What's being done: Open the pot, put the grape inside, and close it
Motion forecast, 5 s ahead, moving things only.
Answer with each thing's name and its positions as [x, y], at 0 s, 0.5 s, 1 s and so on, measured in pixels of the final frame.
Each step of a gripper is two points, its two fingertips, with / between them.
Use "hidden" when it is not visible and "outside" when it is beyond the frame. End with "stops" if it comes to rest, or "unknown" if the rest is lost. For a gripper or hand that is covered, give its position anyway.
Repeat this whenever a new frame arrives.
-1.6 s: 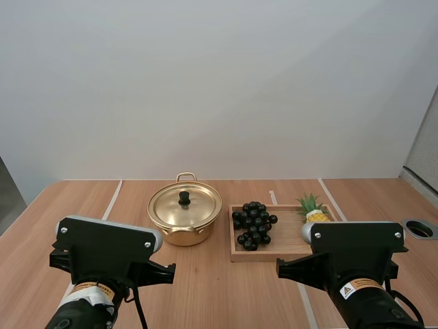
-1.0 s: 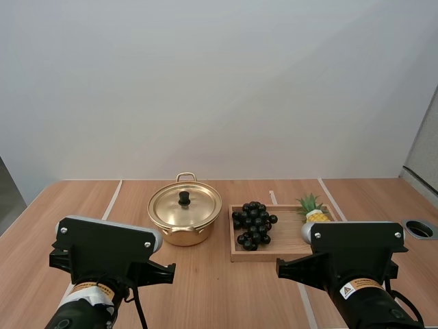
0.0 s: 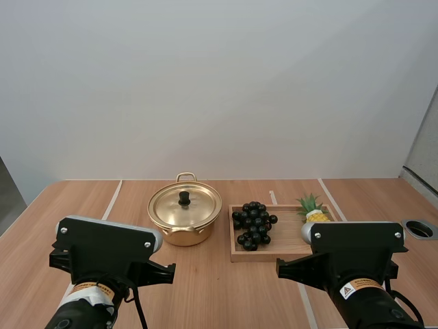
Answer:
robot's left gripper: [132, 235]/[132, 235] [132, 235]/[132, 235] [132, 235]/[132, 235] [121, 174]/[121, 174] [58, 69]/[58, 69] outside outside outside outside outside [111, 85]/[151, 89]
robot's right gripper: [318, 244]/[319, 244] [318, 244]/[318, 244] [320, 244]/[320, 244] [332, 191]/[332, 191] [389, 39]/[389, 39] outside outside [316, 5]/[316, 5] [305, 92]/[305, 92] [281, 96]/[317, 97] [276, 94]/[314, 96]

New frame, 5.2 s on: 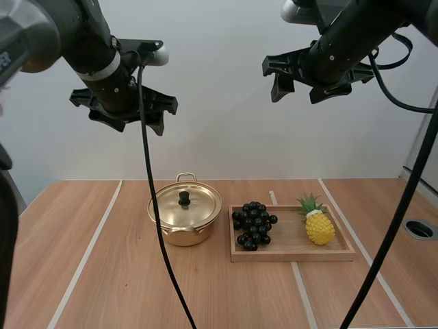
gold pot lid with black knob: [185, 204] [185, 204] [185, 204] [185, 204] [185, 204] [185, 204] [185, 204] [178, 170] [171, 135] hidden hidden
robot's left gripper: [125, 125]/[162, 128] [144, 165]/[178, 166] [147, 178]/[178, 180] [147, 178]/[178, 181] [164, 185]/[193, 188] [176, 181]/[203, 186] [175, 196]/[201, 201] [182, 195]/[193, 198] [173, 134]/[184, 137] [126, 2]/[143, 7] outside
robot's right gripper: [275, 92]/[314, 95] [274, 90]/[313, 93] [275, 93]/[313, 95] [274, 132]/[311, 133] [275, 133]/[311, 134] [275, 133]/[311, 134] [275, 133]/[311, 134] [275, 133]/[311, 134] [273, 133]/[310, 133] [271, 141]/[305, 141] [263, 174]/[295, 176]

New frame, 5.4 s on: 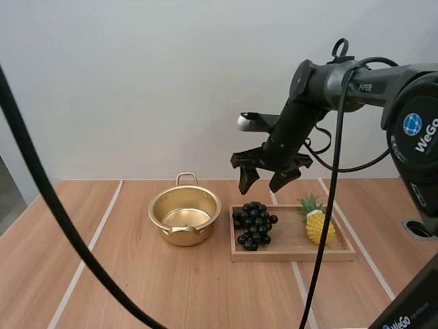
bunch of dark grapes: [254, 225] [254, 225] [254, 225] [255, 225] [255, 226] [251, 206] [244, 159] [227, 115] [203, 123] [194, 156] [184, 190]
robot's right gripper: [241, 189]/[271, 189] [246, 207]/[275, 204] [242, 218]/[271, 216] [242, 225]/[270, 223] [248, 231]/[268, 228] [244, 217]/[262, 216] [241, 148]/[258, 147] [228, 104]/[245, 102] [189, 116]/[204, 112] [175, 181]/[188, 173] [175, 194]/[187, 184]

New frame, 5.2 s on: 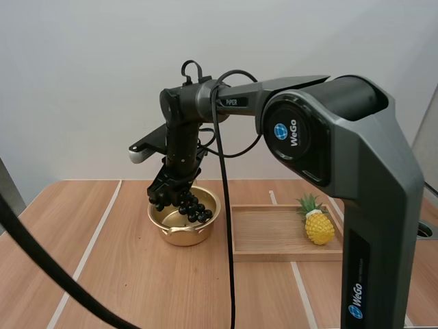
gold pot lid with black knob: hidden hidden hidden hidden hidden hidden hidden hidden hidden [104, 0] [140, 47]
bunch of dark grapes: [180, 203] [179, 211] [179, 214] [179, 214] [178, 213] stops
robot's left gripper: outside outside outside outside outside outside outside outside outside outside [137, 10]/[153, 14]
robot's right gripper: [173, 200]/[185, 189] [178, 219]/[189, 208] [179, 224]/[190, 213] [181, 222]/[192, 212] [181, 231]/[200, 212] [180, 211]/[200, 192] [184, 152]/[207, 131] [236, 44]/[273, 26] outside outside outside

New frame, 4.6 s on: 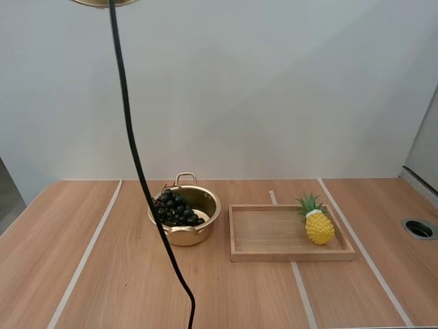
gold pot lid with black knob: [104, 0] [149, 59] [169, 132] [175, 171] [177, 187] [179, 200] [181, 203] stops
robot's left gripper: outside [146, 42]/[160, 45] [167, 118]/[179, 120] [172, 161]/[183, 164] [176, 171]/[186, 174] [178, 187]/[188, 190] [182, 191]/[192, 194] [184, 194]/[193, 197] [183, 196]/[193, 199] [175, 190]/[201, 199] [173, 146]/[200, 155]

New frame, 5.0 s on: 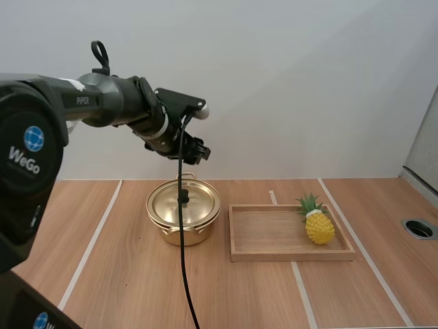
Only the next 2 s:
robot's left gripper: [173, 146]/[200, 155] outside outside outside [100, 31]/[100, 31]
robot's right gripper: outside outside outside [387, 9]/[387, 9] [389, 77]/[389, 77]

